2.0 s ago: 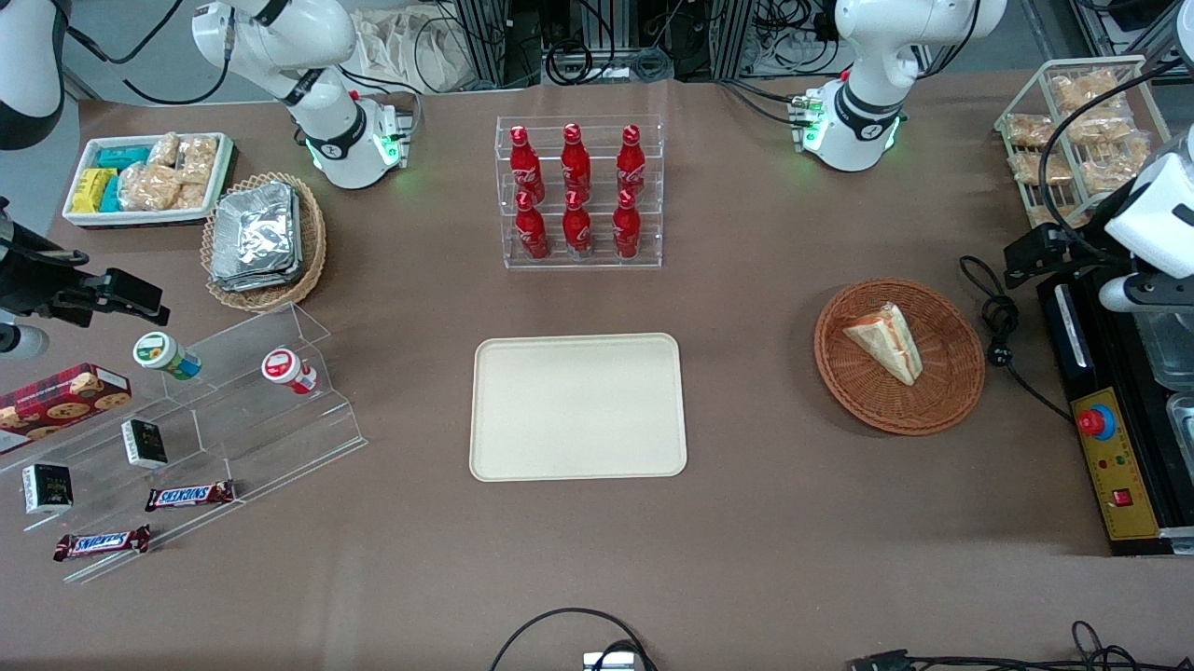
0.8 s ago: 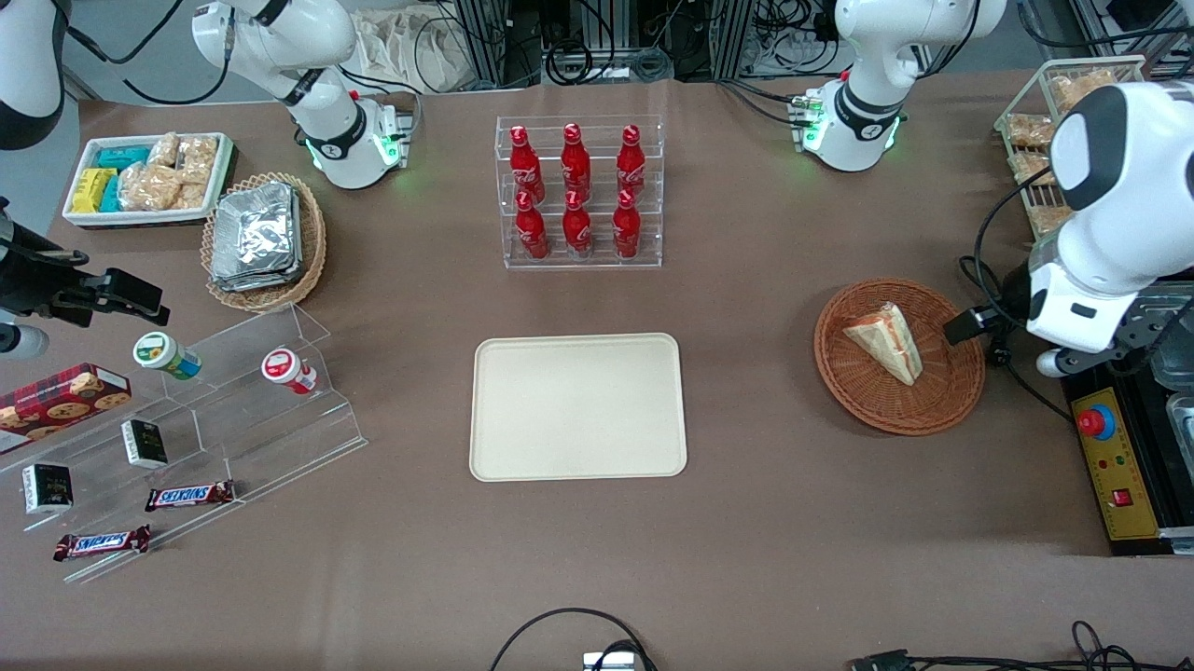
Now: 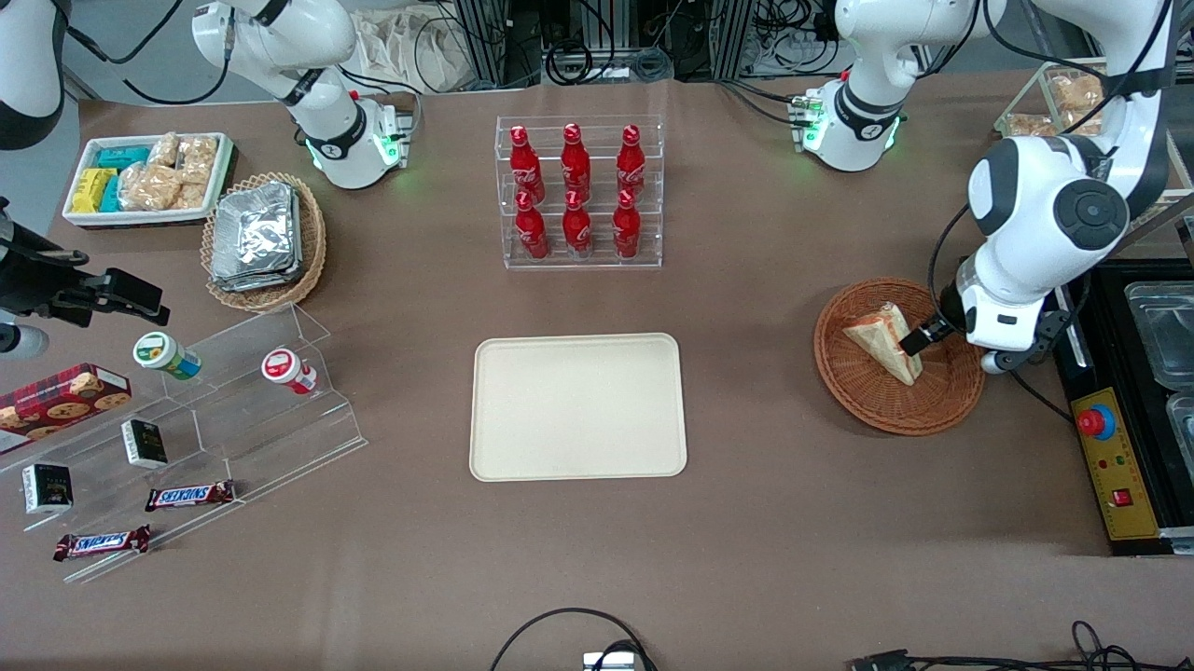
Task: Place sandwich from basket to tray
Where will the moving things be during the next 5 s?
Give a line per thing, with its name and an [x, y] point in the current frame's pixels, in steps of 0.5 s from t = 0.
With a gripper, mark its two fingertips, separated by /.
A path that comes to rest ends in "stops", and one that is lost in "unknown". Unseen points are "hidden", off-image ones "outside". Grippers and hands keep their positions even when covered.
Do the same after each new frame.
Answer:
triangular sandwich: [886, 343] [886, 343] [886, 343] [886, 343] [889, 343] [896, 342] [902, 341] [891, 352] [856, 372] [806, 389] [763, 405]
gripper: [908, 349]/[949, 319] [891, 349]/[926, 318] [882, 345]/[915, 315] [876, 348]/[907, 319] [878, 342]/[890, 331] [883, 336]/[894, 328] [899, 325]/[914, 321] [890, 332]/[907, 332] [853, 354]/[871, 354] [803, 370]/[821, 370] [756, 380]/[773, 380]

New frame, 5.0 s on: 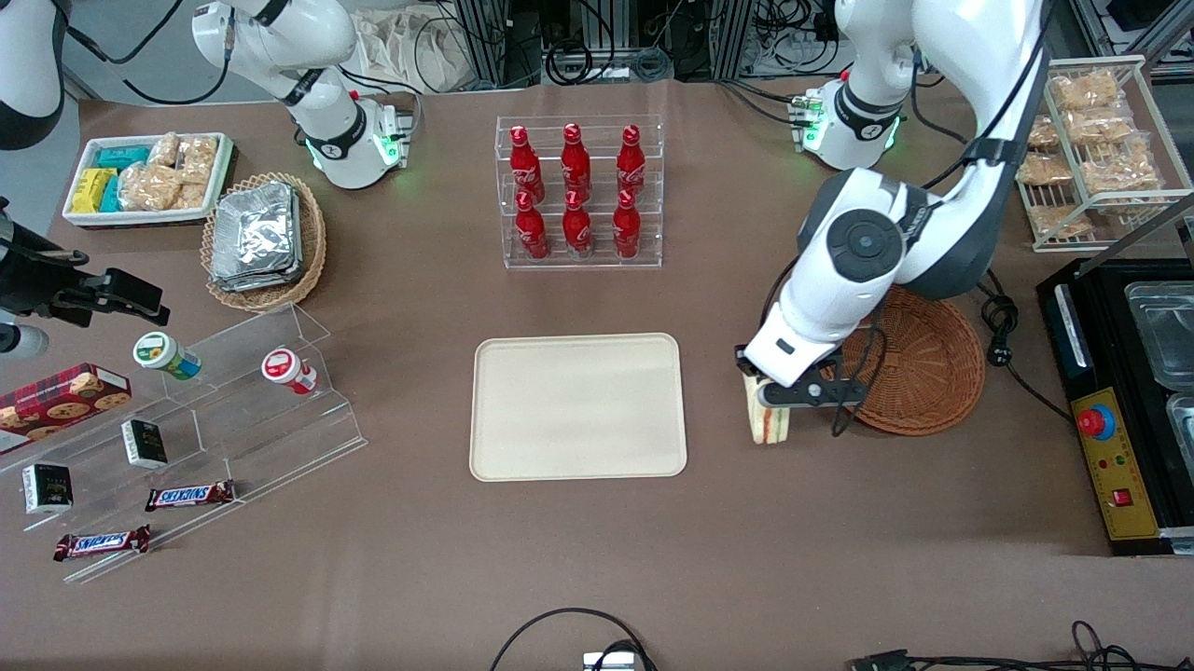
triangular sandwich: [765, 404] [717, 414] [684, 410] [659, 415] [644, 419] [636, 412] [637, 407] stops
gripper: [758, 380]/[775, 379] [712, 386]/[728, 386] [677, 379]/[693, 379] [652, 384]/[667, 384] [639, 395]/[654, 396] [632, 391]/[648, 392] [619, 389]/[662, 392] [623, 412]/[669, 412] [703, 448]/[755, 435] [806, 464]/[863, 441] [927, 449]/[993, 424]

